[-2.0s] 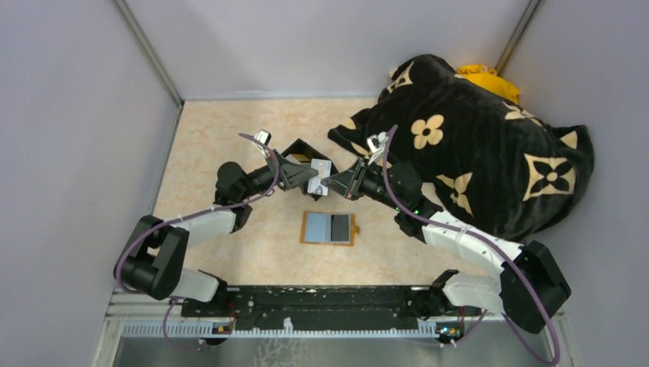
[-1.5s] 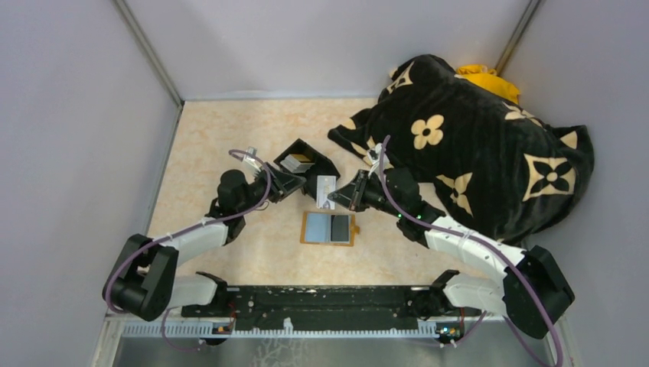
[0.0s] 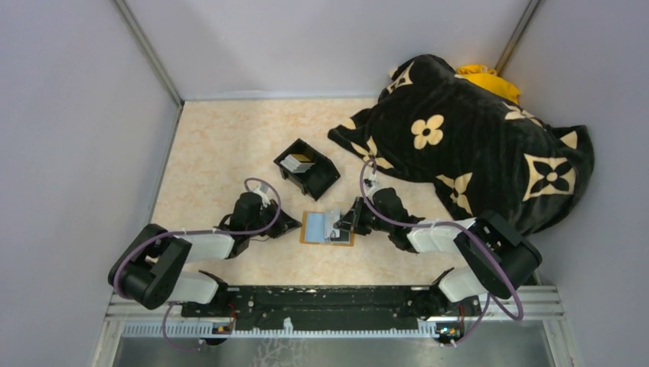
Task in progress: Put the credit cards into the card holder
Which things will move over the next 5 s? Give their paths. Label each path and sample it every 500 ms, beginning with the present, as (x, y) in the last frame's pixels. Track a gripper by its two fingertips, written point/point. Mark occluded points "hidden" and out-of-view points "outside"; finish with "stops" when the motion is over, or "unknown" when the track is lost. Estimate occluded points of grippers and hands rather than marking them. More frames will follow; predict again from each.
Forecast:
robot's left gripper: (301, 224)/(301, 224) (300, 226)/(300, 226) (302, 227)/(302, 227) (303, 227)/(303, 227) (303, 227)/(303, 227) (304, 228)/(304, 228) (305, 229)/(305, 229) (306, 230)/(306, 230) (310, 231)/(310, 231) stops
robot's right gripper: (335, 224)/(335, 224) (334, 225)/(334, 226) (333, 227)/(333, 227) (333, 231)/(333, 231) (332, 232)/(332, 232) (332, 231)/(332, 231) (322, 229)/(326, 231) (324, 224)/(337, 227) (322, 227)/(336, 227) stops

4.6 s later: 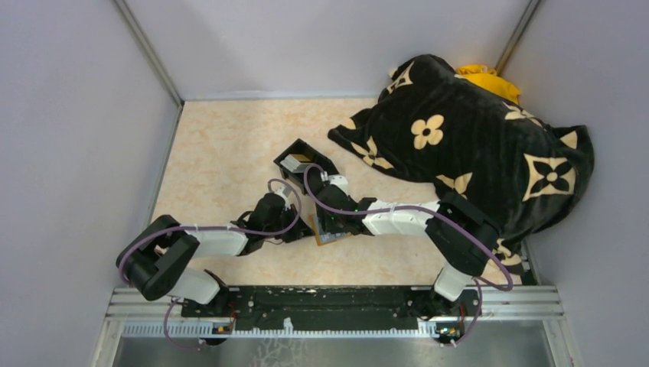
robot's right gripper: (320, 228)/(336, 225) (318, 231)/(336, 225) (321, 233)/(340, 227) (325, 230)/(345, 223) (349, 223)/(369, 221) (359, 224)/(379, 223) (363, 217)/(383, 216) (369, 215)/(380, 214) (373, 214)/(374, 214) (365, 209)/(365, 209) (340, 215)/(340, 215)

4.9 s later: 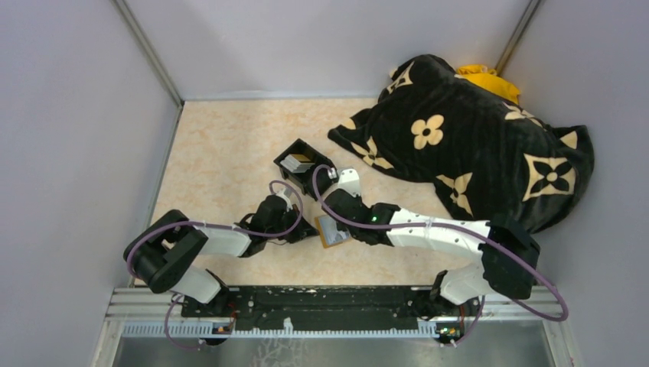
orange card holder: (342, 226) (338, 229) (332, 233) (327, 237) (330, 237) (331, 239) (331, 239) (331, 239) (335, 237) (340, 236) (343, 235)
robot's left gripper: (319, 232)/(319, 232) (319, 234)/(319, 234) (317, 233)/(317, 233) (313, 235)/(313, 235) (310, 239)/(310, 239) (303, 227)/(303, 227) (319, 223)/(319, 223) (326, 229)/(326, 229) (324, 234)/(324, 234) stops
robot's right gripper: (342, 213)/(343, 213) (326, 226)/(327, 226) (313, 231)/(314, 231) (303, 234)/(304, 233) (308, 240)/(309, 240) (309, 246)/(309, 246) (310, 247)/(310, 247) (311, 247)/(311, 247) (313, 247)/(325, 244) stops

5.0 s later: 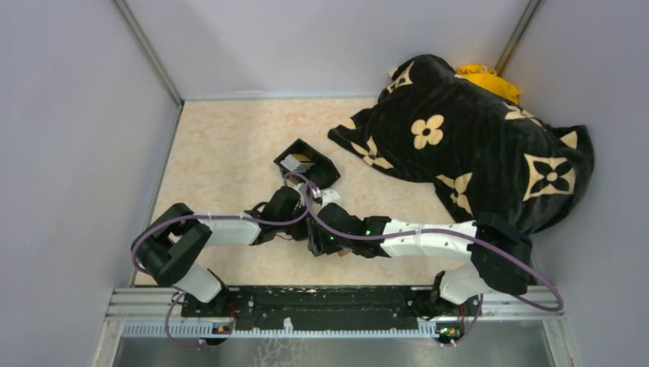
orange card holder: (343, 235) (344, 235) (343, 235) (343, 237) (342, 238) (341, 239) (340, 203) hidden (339, 233) (339, 236) (340, 239)
robot's left gripper: (324, 235)/(324, 235) (325, 234)/(325, 234) (325, 234)/(325, 234) (327, 233)/(327, 233) (329, 232)/(329, 232) (329, 232)/(329, 232) (316, 231)/(316, 231) (308, 233)/(308, 233) (302, 241)/(302, 241) stops
robot's right gripper: (309, 246)/(321, 241) (337, 210)/(350, 209) (356, 228)/(369, 231) (346, 232)/(355, 238) (345, 237)/(349, 241) (346, 239)/(348, 241) (343, 206)/(346, 207) (351, 215)/(354, 214) (348, 231)/(350, 230) (332, 246)/(341, 239) (316, 239)/(329, 233)

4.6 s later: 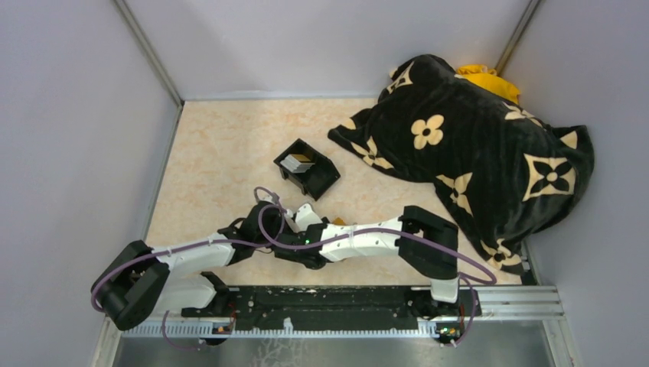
robot's left gripper: (302, 241)/(302, 241) (306, 239)/(306, 239) (330, 227)/(330, 227) (334, 228)/(334, 228) (334, 231)/(334, 231) stops
robot's right gripper: (329, 247)/(339, 240) (327, 232)/(340, 226) (351, 220)/(361, 217) (351, 219)/(361, 216) (352, 223)/(359, 221) (352, 224)/(357, 222) (354, 223)/(355, 223) (351, 226)/(352, 226) (348, 233)/(348, 232) stops

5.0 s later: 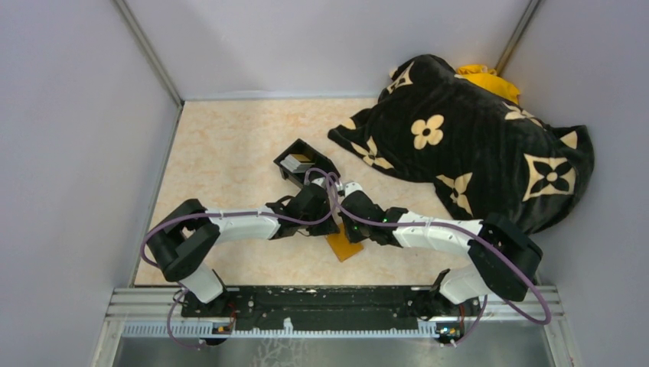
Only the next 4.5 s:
orange card holder: (344, 241) (344, 243) (348, 244) (351, 245) (353, 247) (355, 248) stops
robot's left gripper: (339, 230)/(339, 230) (339, 231)/(339, 231) (342, 232)/(342, 232) (344, 232)/(344, 232) (351, 247)/(351, 247) (353, 254)/(353, 254) stops
robot's right gripper: (346, 234)/(346, 233) (344, 234)/(345, 234) (350, 236)/(350, 236) (352, 238)/(352, 238) (355, 239)/(355, 239) (356, 239)/(356, 239) (357, 239)/(357, 240) (361, 238)/(361, 239) (367, 237)/(367, 238) (368, 237)/(371, 237)

